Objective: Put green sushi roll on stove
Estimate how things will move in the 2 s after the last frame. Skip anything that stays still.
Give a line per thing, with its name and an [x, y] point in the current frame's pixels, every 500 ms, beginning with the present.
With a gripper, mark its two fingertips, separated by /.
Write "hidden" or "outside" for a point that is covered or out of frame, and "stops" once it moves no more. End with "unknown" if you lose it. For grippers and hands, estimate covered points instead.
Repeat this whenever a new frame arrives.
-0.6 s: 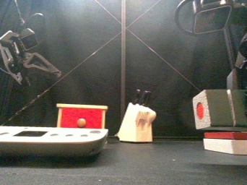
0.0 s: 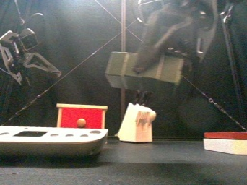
green sushi roll: [144, 72] [88, 88] [73, 98] [71, 107] [69, 113]
right gripper: [137, 71]/[149, 76] [77, 85]/[96, 90] [62, 96]/[83, 100] [59, 107]/[80, 107] [57, 105]/[83, 109]

